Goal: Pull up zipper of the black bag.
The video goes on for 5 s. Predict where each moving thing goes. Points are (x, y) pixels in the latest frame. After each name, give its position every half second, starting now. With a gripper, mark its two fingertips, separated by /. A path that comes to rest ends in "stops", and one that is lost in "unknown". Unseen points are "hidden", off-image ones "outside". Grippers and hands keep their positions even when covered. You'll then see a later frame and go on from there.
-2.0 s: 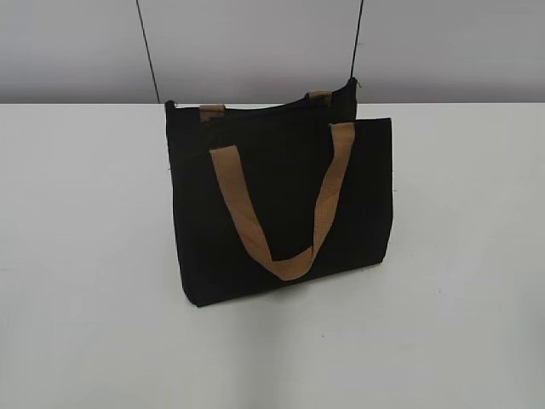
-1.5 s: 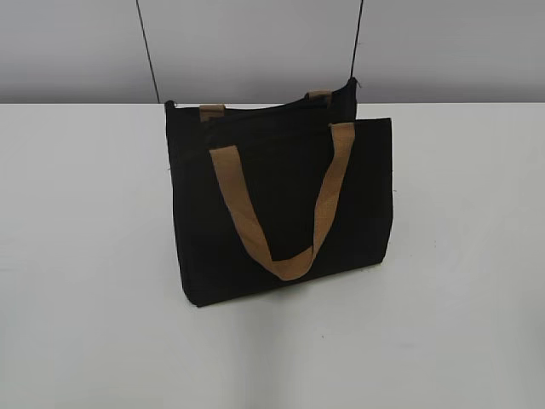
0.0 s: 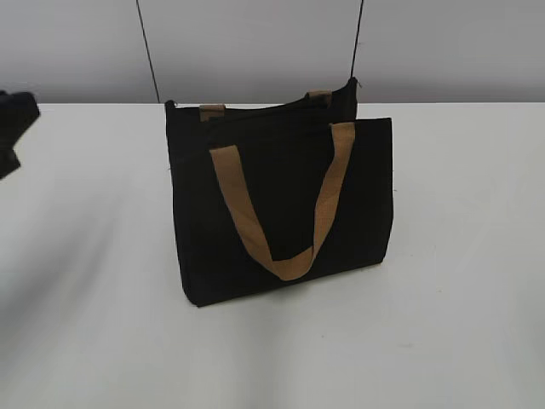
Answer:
robot's left gripper: (18, 102)/(41, 105) (139, 196)/(157, 205) (168, 204)/(191, 218) (193, 210)/(205, 219) (173, 187)/(173, 187) (130, 121)/(130, 121) (129, 106)/(129, 106) (125, 90)/(125, 90) stops
robot's right gripper: outside outside outside outside outside outside outside outside (390, 217)/(408, 188) (228, 162)/(244, 137) (186, 148)/(204, 129)

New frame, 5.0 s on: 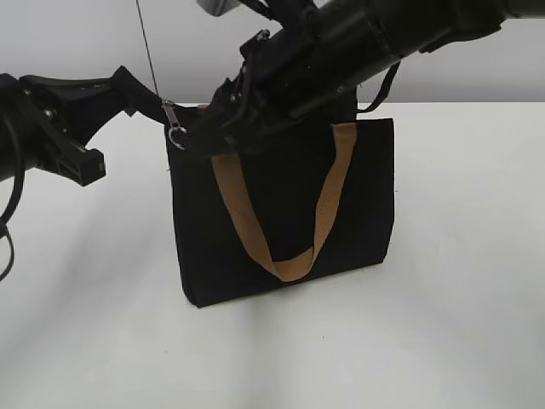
robot's left gripper: (125, 90)/(125, 90) (125, 84)/(125, 84) (125, 84)/(125, 84) (125, 84)/(125, 84) (119, 127)/(119, 127) (121, 149)/(121, 149) (118, 159)/(118, 159) (115, 169)/(115, 169) (114, 170)/(114, 170) (74, 179)/(104, 185) (41, 209)/(76, 211)
robot's right gripper: (186, 145)/(204, 126) (175, 141)/(192, 128) (173, 139)/(186, 128) (180, 140)/(180, 140) (191, 139)/(191, 139) (191, 133)/(191, 133) (250, 106)/(250, 106) (323, 96)/(323, 96) (362, 88)/(362, 88) (359, 63)/(379, 61) (360, 92)/(383, 82)

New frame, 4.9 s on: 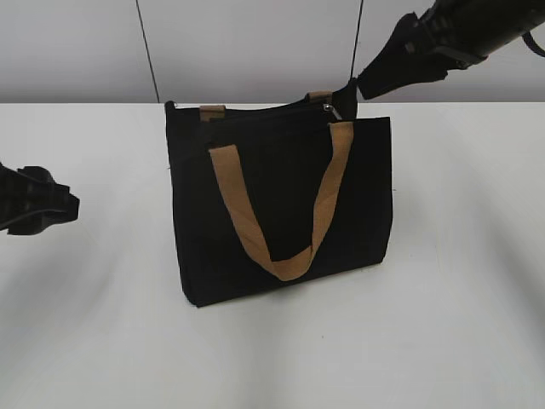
robot's left gripper: (51, 203)/(85, 205) outside/(4, 204) outside outside stops
robot's right gripper: (358, 88)/(380, 79) (405, 107)/(431, 91) (512, 178)/(542, 149) outside outside stops

